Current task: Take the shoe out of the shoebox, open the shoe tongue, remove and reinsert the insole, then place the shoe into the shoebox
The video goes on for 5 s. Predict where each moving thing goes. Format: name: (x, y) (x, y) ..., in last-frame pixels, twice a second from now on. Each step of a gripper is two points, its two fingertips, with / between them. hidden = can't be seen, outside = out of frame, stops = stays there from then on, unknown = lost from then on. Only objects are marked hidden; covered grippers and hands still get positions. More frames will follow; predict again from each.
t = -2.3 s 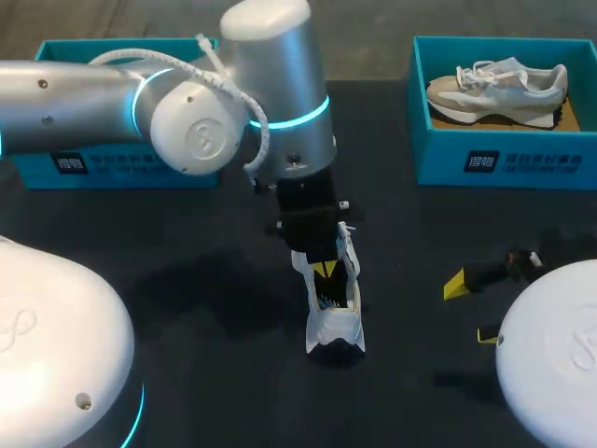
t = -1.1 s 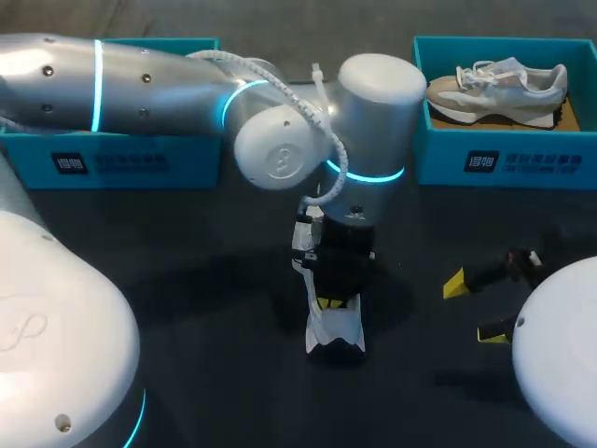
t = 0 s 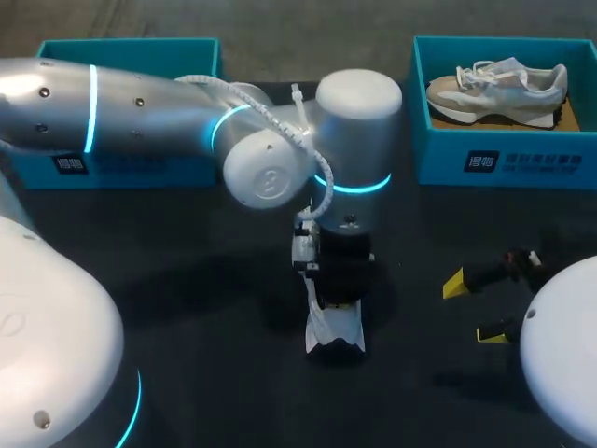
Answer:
robot's left gripper: (336, 310)/(335, 310) (330, 315)/(329, 315) (341, 312)/(340, 312) (336, 292)/(336, 292) (346, 280)/(328, 281) (352, 274)/(317, 276) (356, 265)/(305, 269) (350, 250)/(306, 255) (350, 228)/(312, 233) (340, 225)/(317, 229) (334, 243)/(319, 245)

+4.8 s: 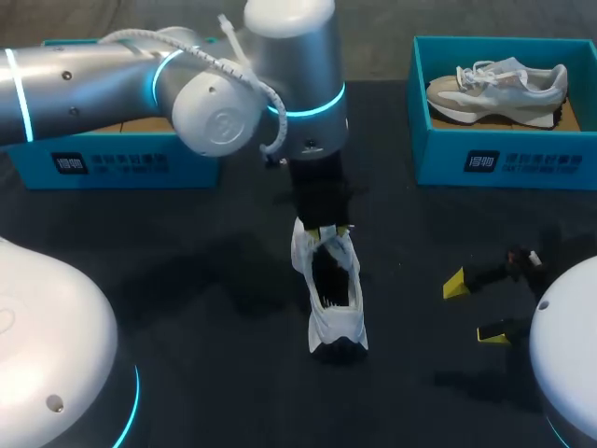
robot's left gripper: (337, 233)/(320, 235) (332, 259)/(317, 260) (335, 260)/(321, 261) (344, 259)/(327, 260) (351, 244)/(299, 256) (348, 240)/(295, 258) (353, 263)/(311, 297) (344, 256)/(322, 302) (344, 285)/(339, 335) (342, 300)/(342, 347) (342, 314)/(345, 361)

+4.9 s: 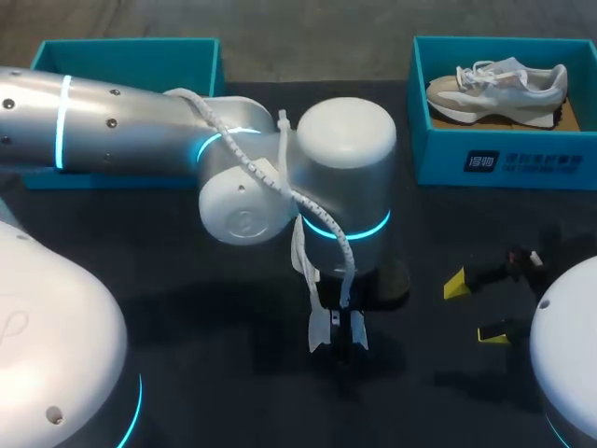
white sneaker with black logo: (330, 281) (330, 281) (331, 278) (334, 272) (338, 253) (342, 217) (301, 161) (251, 113) (221, 99) (182, 78) (144, 57)
robot's left gripper: (342, 312)/(344, 359) (340, 318)/(344, 365) (339, 325)/(342, 366) (342, 338)/(343, 348) (341, 326)/(343, 335) (333, 283)/(332, 292) (285, 225)/(283, 234) (239, 175)/(237, 183) (213, 158)/(212, 166) (203, 147)/(202, 154) (136, 112)/(134, 120)

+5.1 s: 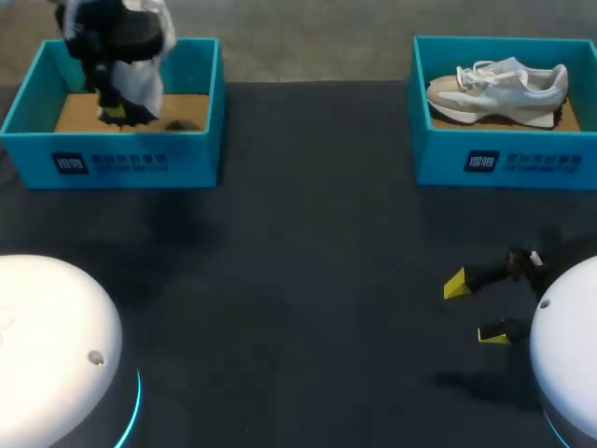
white sneaker with black logo: (136, 52) (87, 33) (85, 25) (88, 26) (88, 32) (91, 36) (89, 55) (88, 70) (91, 72) (94, 75) (98, 80)
robot's left gripper: (121, 106)/(119, 114) (73, 83)/(72, 90) (59, 66)/(55, 73) (44, 65)/(36, 71) (30, 74)/(21, 80) (22, 67)/(13, 71) (4, 68)/outside (6, 69)/outside (9, 71)/outside (18, 69)/(9, 68) (25, 80)/(16, 79)

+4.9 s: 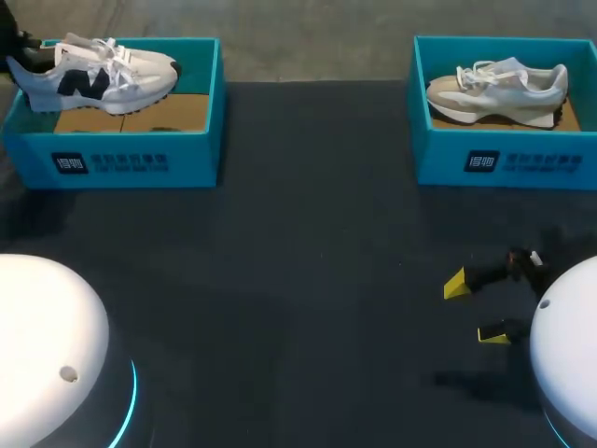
white sneaker with black logo: (96, 77) (105, 89) (115, 102) (122, 121) (123, 130) (124, 133) (125, 133) (126, 133) (124, 133) stops
robot's left gripper: (25, 79)/(16, 78) (32, 89)/(23, 88) (46, 103)/(38, 101) (51, 123)/(43, 121) (54, 134)/(45, 133) (57, 138)/(49, 137) (59, 140)/(51, 139) (64, 141)/(52, 140) (75, 129)/(35, 126) (71, 118)/(33, 115) (66, 95)/(29, 94)

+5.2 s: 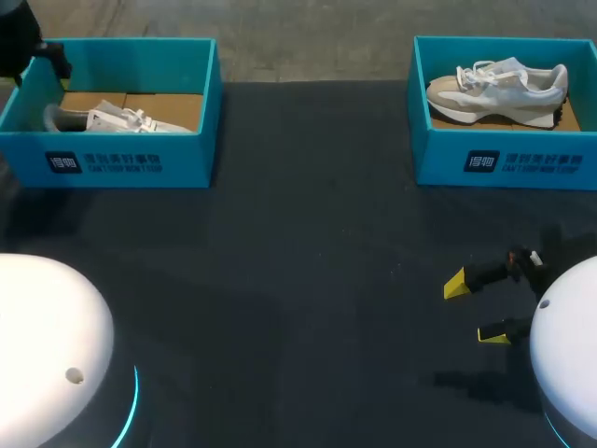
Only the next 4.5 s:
robot's left gripper: (64, 85)/(23, 84) (55, 74)/(7, 74) (49, 79)/outside stops
robot's right gripper: (446, 296)/(476, 333) (446, 296)/(476, 333) (446, 296)/(476, 333) (446, 296)/(476, 333) (447, 275)/(483, 308) (467, 221)/(511, 251) (479, 193)/(530, 217) (499, 157)/(554, 174) (494, 129)/(547, 138) (491, 112)/(542, 116)

